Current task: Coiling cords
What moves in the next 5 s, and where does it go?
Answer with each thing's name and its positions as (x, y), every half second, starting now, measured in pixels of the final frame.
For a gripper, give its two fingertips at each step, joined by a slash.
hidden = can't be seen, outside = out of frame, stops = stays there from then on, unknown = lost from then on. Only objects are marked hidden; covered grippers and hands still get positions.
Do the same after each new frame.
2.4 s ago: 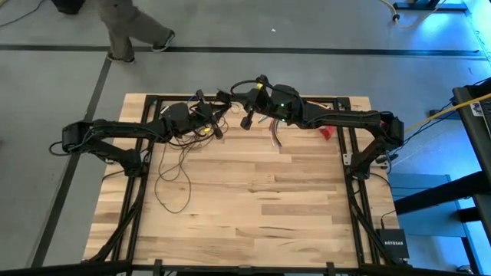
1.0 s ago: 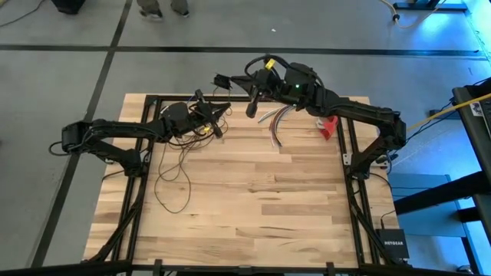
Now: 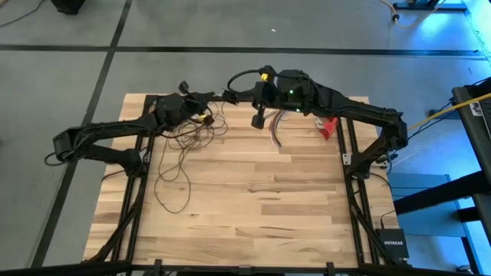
thin black cord with round puck: (216, 114) (213, 119) (210, 122) (207, 120) (206, 121) (206, 121) (205, 120) (205, 121) (205, 122) (203, 128) (201, 133)
robot's left gripper: (213, 92)/(213, 93) (193, 85)/(193, 85) (194, 87)/(195, 87) (210, 102)/(210, 102) (214, 105)/(214, 105) (184, 85)/(184, 85) (187, 94)/(187, 94) (179, 84)/(180, 84) (203, 98)/(203, 98) (223, 113)/(223, 113) (221, 115)/(221, 115)
robot's right gripper: (238, 96)/(238, 96) (238, 104)/(238, 103) (232, 107)/(232, 106) (224, 101)/(224, 101) (223, 103)/(223, 103) (221, 106)/(221, 106) (217, 104)/(217, 103) (217, 110)/(217, 110) (219, 104)/(220, 104) (217, 102)/(217, 102) (218, 100)/(218, 100)

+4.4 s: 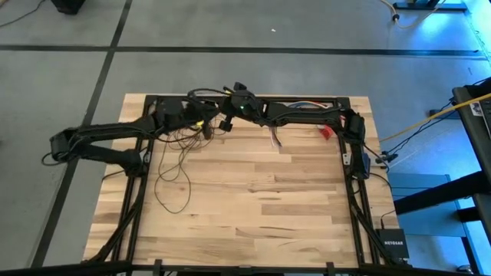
thin black cord with round puck: (203, 127) (202, 132) (198, 137) (195, 141) (195, 142) (195, 141) (195, 141) (196, 140) (196, 141) (197, 142) (201, 145)
robot's left gripper: (222, 111)/(222, 111) (222, 115)/(222, 115) (221, 115)/(221, 115) (219, 117)/(220, 119) (218, 114)/(221, 122) (218, 114)/(221, 122) (216, 115)/(220, 125) (191, 127)/(196, 137) (177, 138)/(184, 147) (190, 147)/(195, 156) (206, 153)/(210, 163)
robot's right gripper: (218, 102)/(218, 101) (218, 101)/(219, 101) (224, 103)/(224, 103) (232, 113)/(233, 107) (239, 125)/(240, 115) (238, 125)/(239, 116) (230, 121)/(232, 112) (223, 138)/(223, 129) (235, 164)/(232, 156) (251, 172)/(250, 164) (250, 168)/(248, 160)

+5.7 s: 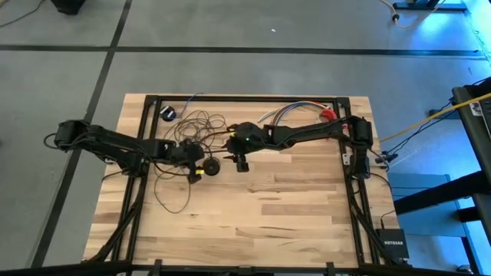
robot's left gripper: (203, 158)/(205, 168) (207, 154)/(210, 165) (209, 152)/(212, 163) (209, 152)/(212, 163) (209, 152)/(212, 163) (209, 152)/(212, 163) (206, 153)/(209, 164) (208, 153)/(211, 164) (212, 146)/(214, 158) (218, 139)/(221, 150) (222, 144)/(224, 151)
robot's right gripper: (224, 158)/(223, 149) (224, 171)/(220, 162) (221, 171)/(217, 163) (218, 168)/(215, 161) (218, 159)/(218, 158) (217, 152)/(217, 152) (226, 150)/(226, 150) stops

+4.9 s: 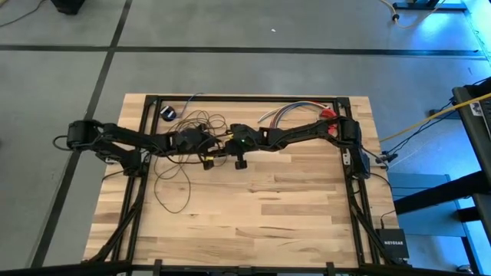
thin black cord with round puck: (209, 139) (209, 139) (210, 139) (210, 138) (209, 131) (207, 126) stops
robot's left gripper: (222, 143)/(224, 151) (223, 145)/(223, 148) (224, 148)/(224, 148) (222, 145)/(222, 146) (216, 130)/(216, 130) (209, 113)/(209, 113) (210, 115)/(210, 115) (210, 114)/(210, 114) (210, 114)/(210, 114) (210, 118)/(210, 118) (208, 118)/(208, 119)
robot's right gripper: (224, 149)/(224, 149) (224, 149)/(224, 149) (224, 150)/(224, 148) (233, 145)/(234, 138) (242, 150)/(243, 141) (231, 145)/(233, 136) (228, 143)/(229, 134) (221, 140)/(224, 131) (211, 137)/(214, 130) (220, 124)/(221, 124) (233, 116)/(233, 116)

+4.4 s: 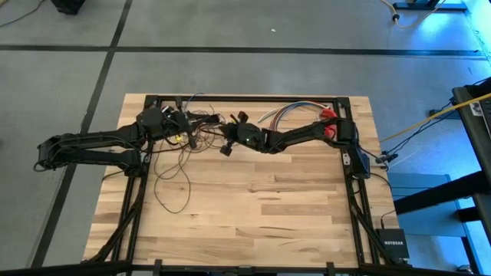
robot's left gripper: (210, 116)/(210, 117) (208, 120)/(209, 120) (209, 117)/(209, 117) (213, 110)/(213, 110) (210, 117)/(210, 117) (205, 118)/(205, 118) (209, 112)/(209, 112) (203, 114)/(203, 114) (192, 110)/(192, 110) stops
robot's right gripper: (218, 127)/(219, 126) (233, 115)/(233, 115) (220, 126)/(220, 125) (211, 135)/(211, 135) (226, 123)/(226, 123) (230, 123)/(230, 122) (216, 132)/(216, 132) (226, 124)/(226, 124) (227, 128)/(227, 128) (224, 135)/(224, 135) (231, 126)/(231, 126)

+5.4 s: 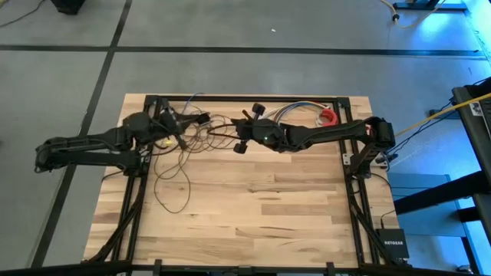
thin black cord with round puck: (204, 128) (210, 126) (213, 126) (215, 126) (216, 131) (216, 138) (220, 142) (230, 143) (239, 143) stops
robot's left gripper: (198, 115)/(198, 116) (209, 112)/(210, 112) (218, 111)/(218, 111) (220, 111)/(220, 112) (217, 114)/(217, 114) (212, 113)/(212, 113) (212, 117)/(213, 120) (214, 117)/(218, 124) (221, 119)/(223, 126) stops
robot's right gripper: (232, 120)/(232, 120) (222, 122)/(222, 121) (214, 126)/(214, 126) (212, 135)/(212, 134) (220, 132)/(220, 132) (222, 135)/(225, 130) (236, 135)/(239, 127) (271, 143)/(273, 136) (273, 149)/(274, 142) (266, 146)/(266, 140) (263, 142)/(263, 141)

